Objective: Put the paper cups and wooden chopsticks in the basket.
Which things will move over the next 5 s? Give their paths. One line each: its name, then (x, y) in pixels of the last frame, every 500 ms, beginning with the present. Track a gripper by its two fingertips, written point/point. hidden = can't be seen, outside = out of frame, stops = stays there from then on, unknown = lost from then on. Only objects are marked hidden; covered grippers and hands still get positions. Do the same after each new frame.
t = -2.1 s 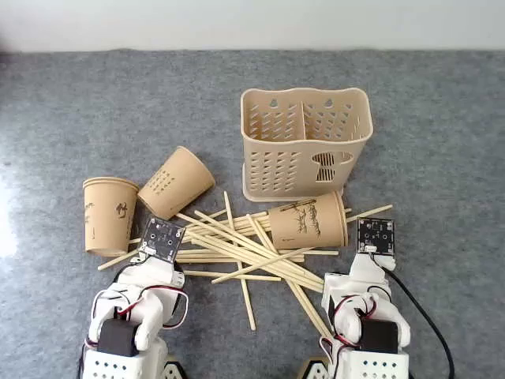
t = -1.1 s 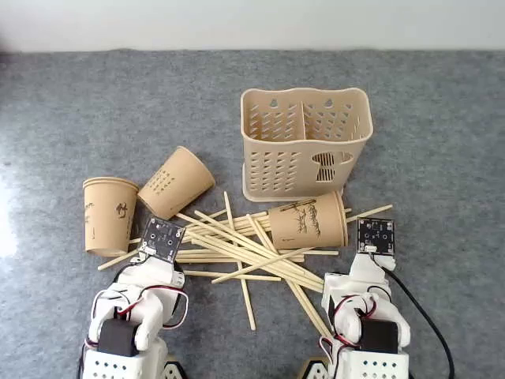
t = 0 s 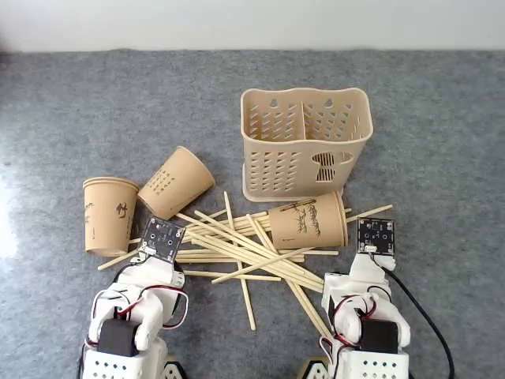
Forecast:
brown paper cup with bamboo print: (309, 222) (309, 222) (309, 222) (309, 222) (309, 222) (309, 222) (302, 217) (317, 217) (337, 218) (335, 215) (340, 195)
wooden chopstick: (267, 263) (267, 263) (267, 263) (267, 263) (267, 263) (267, 263) (263, 256) (258, 251) (253, 246) stops
right gripper: (346, 278)/(354, 278) (333, 277)/(344, 276) (338, 260)/(352, 261) (354, 234)/(374, 238) (346, 226)/(369, 230) (338, 219)/(364, 222) (327, 219)/(348, 216) (321, 224)/(337, 219) (316, 229)/(327, 224) (330, 201)/(339, 198) (358, 121)/(368, 118)

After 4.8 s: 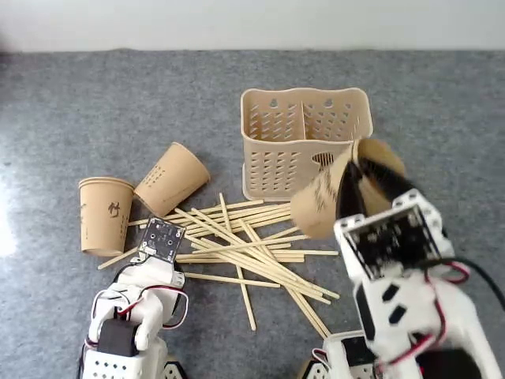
brown paper cup with bamboo print: (347, 188) (330, 205) (331, 261) (331, 261) (329, 259) (326, 256) (330, 252) (345, 248) (360, 243) (361, 245) (369, 251)
right gripper: (350, 161)/(360, 158) (370, 61)/(380, 59) (357, 122)/(368, 118) (358, 202)/(376, 202) (357, 249)/(378, 254) (351, 249)/(372, 256) (348, 251)/(368, 256) (350, 254)/(365, 252) (353, 257)/(363, 249) (354, 257)/(364, 249) (358, 267)/(367, 261)

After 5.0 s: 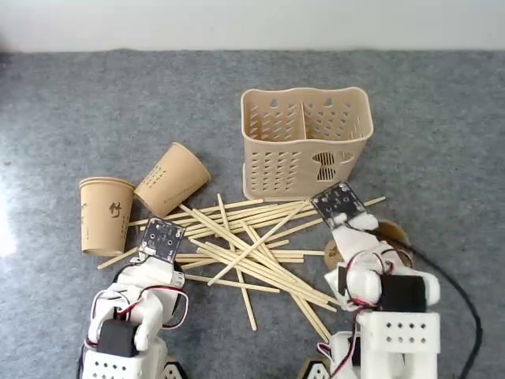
brown paper cup with bamboo print: (105, 216) (105, 216) (105, 216) (105, 216) (105, 216) (105, 216) (115, 214) (129, 211) (128, 212) (133, 213) (146, 218)
left gripper: (160, 259)/(168, 261) (145, 263)/(153, 265) (129, 266)/(137, 269) (109, 247)/(117, 250) (88, 223)/(96, 226) (75, 221)/(83, 223) (83, 227)/(92, 230) (108, 236)/(116, 239) (96, 216)/(109, 222) (87, 199)/(106, 207) (105, 209)/(125, 219)

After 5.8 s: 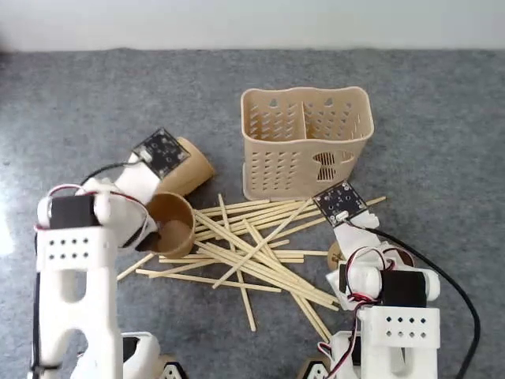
brown paper cup with bamboo print: (166, 225) (160, 217) (157, 207) (159, 203) (161, 205) (161, 210) (161, 213) (163, 220) (156, 226) (174, 257) (190, 282)
brown paper cup with bamboo print: (176, 171) (174, 169) (165, 163) stops
left gripper: (133, 227)/(155, 239) (121, 211)/(141, 221) (113, 203)/(130, 210) (116, 199)/(136, 204) (117, 193)/(141, 195) (116, 191)/(142, 190) (124, 211)/(149, 214) (139, 226)/(161, 230) (131, 226)/(147, 230) (146, 257)/(161, 264) (162, 277)/(177, 288)

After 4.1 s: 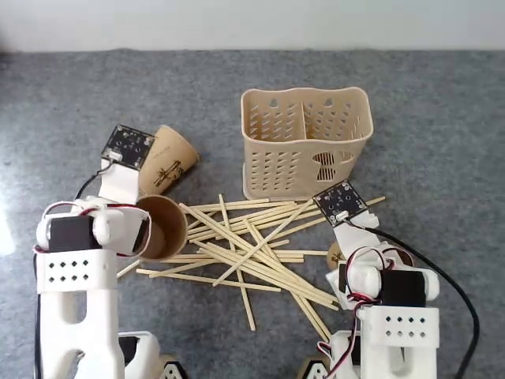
brown paper cup with bamboo print: (372, 260) (372, 260) (372, 260) (372, 260) (372, 260) (372, 260) (372, 261) (371, 259) (376, 239) (352, 216) (289, 237)
brown paper cup with bamboo print: (155, 227) (179, 265) (193, 287) (195, 301) (186, 300) (174, 290) stops
wooden chopstick: (263, 244) (264, 244) (264, 244) (272, 247) (278, 249) stops
left gripper: (129, 226)/(144, 231) (150, 265)/(166, 272) (165, 280)/(179, 292) (172, 279)/(190, 293) (164, 261)/(187, 274) (147, 234)/(171, 246) (130, 232)/(156, 241) (76, 245)/(102, 248) (30, 268)/(54, 264) (22, 287)/(45, 277) (27, 295)/(51, 284)
right gripper: (360, 272)/(368, 265) (360, 272)/(368, 265) (360, 272)/(368, 265) (360, 272)/(368, 265) (360, 272)/(368, 265) (360, 272)/(368, 265) (359, 273)/(368, 267) (359, 271)/(367, 265) (364, 254)/(373, 248) (345, 244)/(353, 237) (292, 270)/(298, 262)

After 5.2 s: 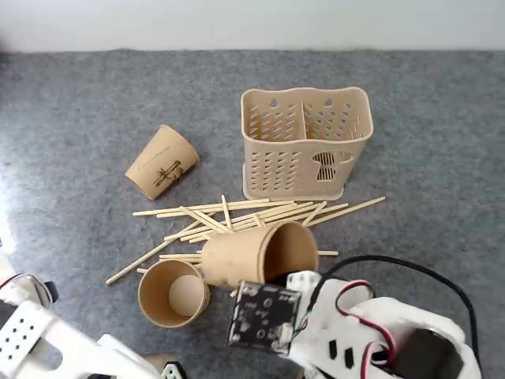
brown paper cup with bamboo print: (260, 256) (222, 271) (203, 276) (227, 287) (243, 302) (226, 359) stops
brown paper cup with bamboo print: (174, 293) (174, 293) (184, 293) (210, 296) (234, 304) (221, 358) stops
wooden chopstick: (278, 249) (278, 249) (278, 249) (278, 249) (293, 239) (338, 295) (360, 321) stops
left gripper: (29, 296)/(53, 285) (29, 296)/(53, 285) (33, 298)/(57, 287) (33, 298)/(57, 287) (33, 298)/(57, 287) (36, 299)/(59, 289) (41, 296)/(65, 288) (61, 284)/(86, 282) (67, 280)/(91, 279) (59, 280)/(83, 273) (30, 291)/(54, 279)
right gripper: (267, 288)/(271, 280) (230, 302)/(232, 294) (209, 309)/(211, 300) (230, 312)/(230, 302) (247, 320)/(248, 305) (257, 322)/(262, 294) (284, 302)/(299, 281) (304, 311)/(314, 288) (306, 319)/(309, 295) (294, 325)/(296, 301) (282, 353)/(280, 328)

